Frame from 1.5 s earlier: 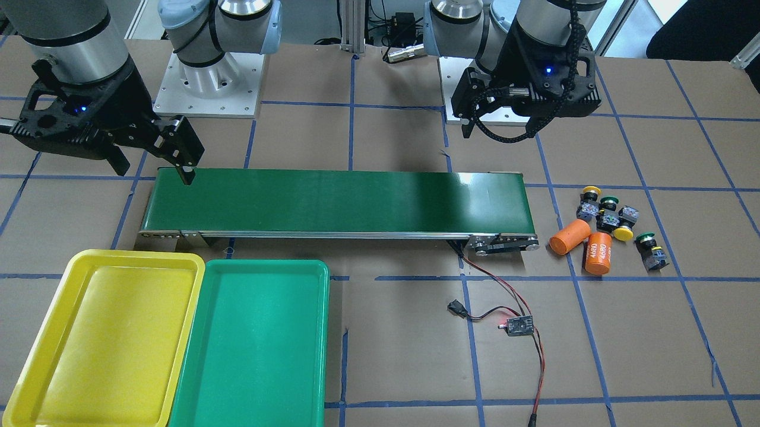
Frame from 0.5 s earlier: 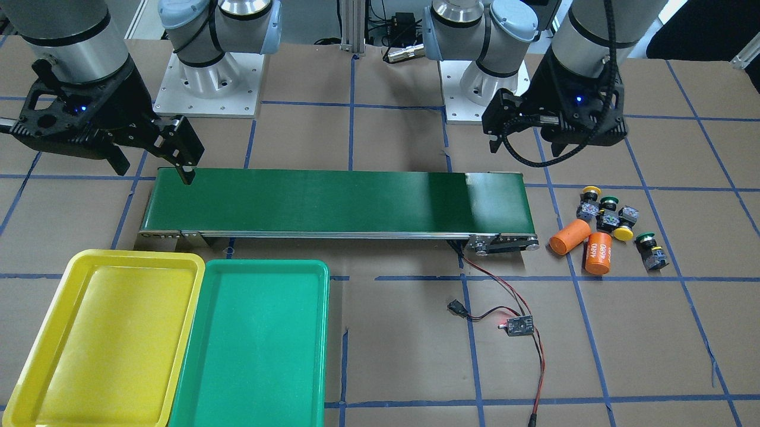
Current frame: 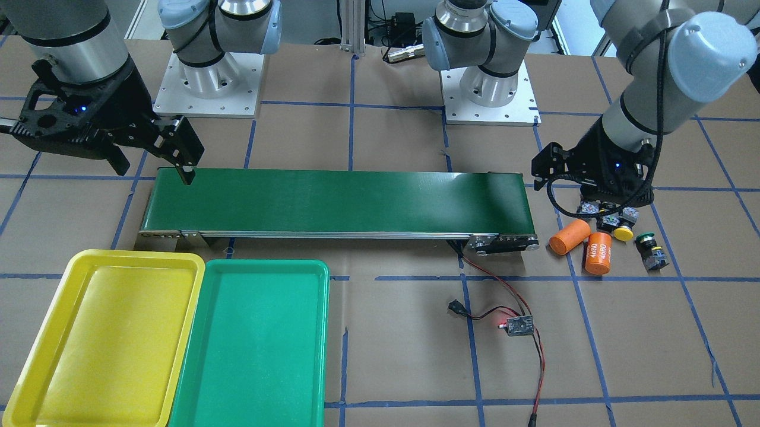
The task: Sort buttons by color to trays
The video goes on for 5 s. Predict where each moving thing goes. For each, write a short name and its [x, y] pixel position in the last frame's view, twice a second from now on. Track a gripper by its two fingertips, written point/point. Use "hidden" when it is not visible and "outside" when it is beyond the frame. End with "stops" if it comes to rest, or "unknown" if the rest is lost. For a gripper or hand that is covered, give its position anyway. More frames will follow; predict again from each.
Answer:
plain orange cylinder: [569, 237] [569, 237] [569, 237] [569, 237] [569, 236] [569, 232] [569, 227] [539, 213] [497, 194] [462, 181] [458, 189]
robot's left gripper: [589, 206]/[542, 194] [594, 229]/[552, 212] [602, 241]/[563, 220] [588, 242]/[553, 219] [578, 243]/[550, 223] [574, 244]/[551, 228] [576, 234]/[558, 221] [548, 204]/[531, 188] [498, 191]/[485, 174] [469, 187]/[460, 169] [474, 192]/[456, 163]

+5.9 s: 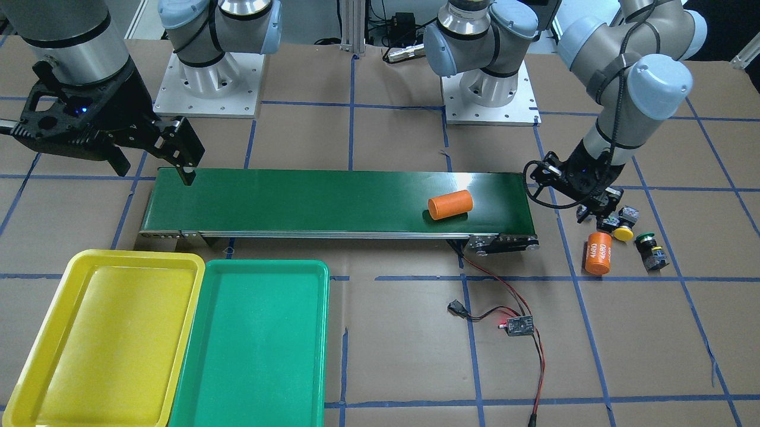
plain orange cylinder: [450, 204] [439, 197] [428, 191] [421, 195] [413, 198] [405, 198] [397, 198] [388, 198] [380, 197] [371, 197] [365, 197]
orange cylinder with white print: [598, 253] [598, 253] [599, 252] [602, 249] [596, 243] [545, 223] [495, 202] [471, 195] [459, 194] [448, 194] [441, 193]
robot's left gripper: [573, 217]/[534, 194] [608, 249]/[565, 230] [616, 260]/[576, 245] [610, 261]/[583, 251] [609, 250]/[587, 241] [555, 224]/[536, 210] [494, 206]/[481, 190] [470, 202]/[459, 181] [502, 207]/[477, 177] [585, 207]/[546, 184] [611, 190]/[573, 176]
robot's right gripper: [191, 183]/[132, 174] [191, 182]/[131, 173] [191, 182]/[131, 173] [191, 183]/[132, 174] [191, 183]/[132, 174] [191, 182]/[132, 174] [191, 182]/[132, 174] [191, 181]/[131, 172] [194, 176]/[135, 169] [193, 167]/[134, 159] [213, 145]/[157, 139]

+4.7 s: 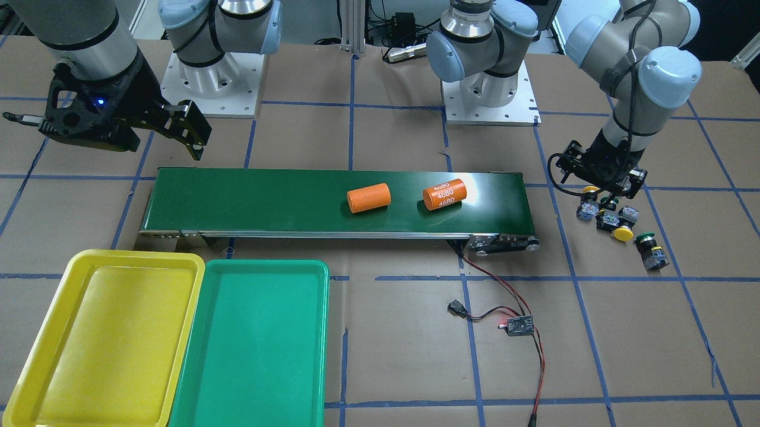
plain orange cylinder: [368, 197] [364, 197] [354, 197] [344, 197] [334, 197] [325, 197] [316, 197] [308, 197] [298, 197] [288, 197] [279, 197]
orange cylinder with white print: [444, 193] [439, 193] [429, 193] [419, 193] [410, 193] [401, 193] [393, 193] [385, 193] [376, 194] [367, 195] [359, 196]
yellow-capped push button: [588, 203] [588, 203] [587, 202] [586, 202] [586, 202] [555, 197] [521, 192] [487, 187] [471, 188] [458, 190] [447, 191]
robot's left gripper: [602, 201]/[562, 182] [605, 188]/[568, 177] [600, 196]/[564, 188] [598, 206]/[563, 197] [586, 208]/[567, 203] [595, 218]/[578, 213] [563, 217]/[546, 206] [491, 198]/[478, 183] [475, 193]/[462, 174] [504, 202]/[475, 173] [573, 205]/[536, 185]
robot's right gripper: [200, 158]/[142, 150] [219, 144]/[162, 141] [214, 162]/[154, 166] [217, 166]/[159, 175] [214, 171]/[157, 186] [217, 161]/[163, 181] [219, 153]/[177, 188] [235, 146]/[215, 188] [245, 164]/[234, 204] [254, 173]/[246, 211] [256, 179]/[249, 217]

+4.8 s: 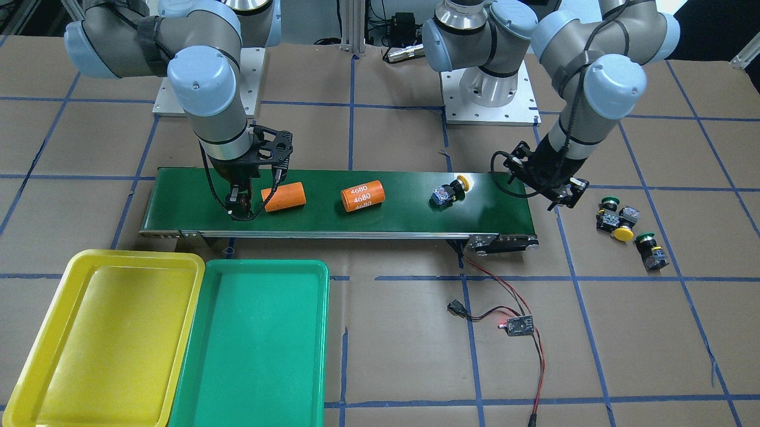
plain orange cylinder: [283, 197] [274, 196] [265, 196] [257, 196] [248, 196] [237, 196] [230, 197] [219, 197] [210, 197] [202, 197] [194, 197]
orange cylinder with white print: [362, 196] [354, 196] [345, 196] [336, 195] [326, 195] [318, 195] [310, 195] [302, 195] [293, 195] [285, 195] [278, 194]
yellow-capped push button: [450, 191] [441, 191] [433, 191] [424, 191] [415, 191] [407, 191] [399, 190] [392, 190] [384, 190] [376, 190] [368, 190]
green-capped push button: [651, 251] [651, 251] [651, 251] [651, 251] [651, 251] [647, 250] [637, 247] [566, 224] [500, 197] [470, 194] [453, 197]
robot's left gripper: [546, 206]/[510, 182] [612, 211]/[572, 197] [665, 240]/[623, 230] [671, 252]/[633, 244] [664, 260]/[632, 254] [657, 260]/[643, 257] [643, 256]/[628, 250] [575, 236]/[561, 226] [501, 207]/[492, 195] [467, 199]/[457, 182] [511, 213]/[482, 183]

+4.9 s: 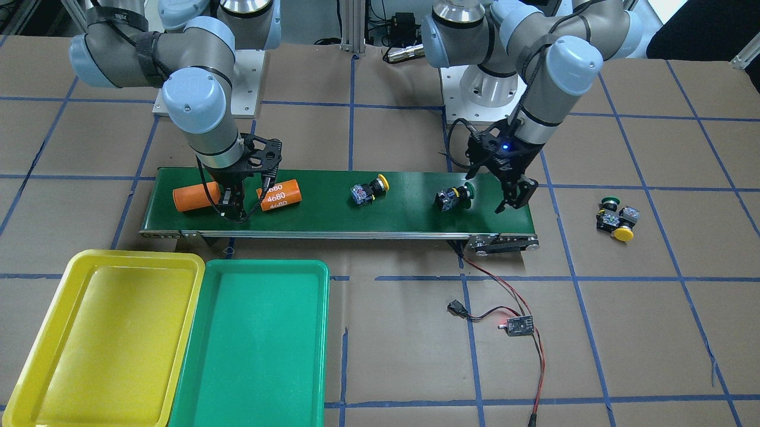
plain orange cylinder: [195, 197] [187, 196] [179, 196] [171, 196] [162, 195] [152, 196] [129, 212] [107, 229] [97, 236] stops
orange cylinder with white print: [279, 195] [271, 194] [263, 194] [255, 193] [245, 193] [235, 193] [225, 195] [216, 197] [207, 198] [198, 198] [190, 197]
yellow-capped push button: [369, 190] [361, 189] [354, 189] [346, 189] [336, 189] [327, 189] [319, 189] [311, 189] [303, 189] [295, 189] [287, 189]
green-capped push button: [454, 197] [446, 196] [439, 196] [431, 196] [422, 196] [413, 197] [405, 196] [396, 196] [388, 196] [381, 196] [372, 195]
green-capped push button: [608, 213] [608, 213] [608, 213] [608, 213] [606, 212] [603, 211] [605, 216] [606, 220] [581, 222] [537, 219] [492, 208]
robot's left gripper: [501, 211]/[474, 181] [580, 220]/[542, 198] [621, 224]/[583, 208] [621, 218]/[585, 206] [613, 216]/[581, 206] [603, 213]/[573, 204] [598, 212]/[570, 205] [600, 218]/[588, 214] [601, 230]/[587, 225] [534, 223]/[521, 212] [468, 195]/[462, 183]

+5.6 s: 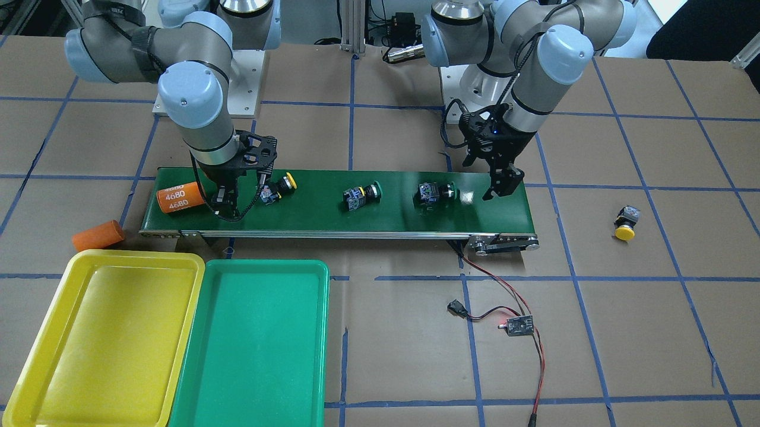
orange cylinder with white print: [179, 197] [171, 197] [162, 197] [149, 201] [134, 206] [119, 211] [114, 206] [110, 199] stops
yellow-capped push button: [277, 189] [268, 189] [259, 189] [253, 187] [247, 184] [241, 182] [210, 216] [171, 261] [145, 292] stops
green-capped push button: [362, 195] [354, 195] [345, 195] [337, 195] [328, 195] [320, 195] [312, 194] [304, 194] [296, 193] [289, 193] [282, 193]
green-capped push button: [436, 193] [427, 193] [418, 192] [411, 192] [403, 192] [396, 192] [387, 192] [379, 192] [371, 192] [365, 192] [358, 192]
yellow-capped push button: [626, 224] [626, 224] [626, 224] [624, 224] [621, 223] [618, 223] [568, 211] [505, 196] [459, 185] [451, 187] [443, 188]
robot's left gripper: [483, 196]/[467, 168] [584, 207]/[549, 183] [631, 219]/[593, 202] [644, 225]/[607, 210] [631, 225]/[611, 216] [627, 225]/[610, 217] [578, 225]/[563, 211] [493, 208]/[484, 191] [466, 190]/[459, 173] [480, 202]/[459, 168] [496, 219]/[472, 180]
robot's right gripper: [244, 176]/[237, 213] [245, 175]/[239, 212] [246, 175]/[240, 212] [247, 175]/[241, 211] [247, 181]/[245, 199] [241, 179]/[239, 197] [188, 209]/[182, 228] [161, 254]/[148, 282] [185, 225]/[168, 267] [228, 183]/[221, 222] [239, 176]/[239, 214]

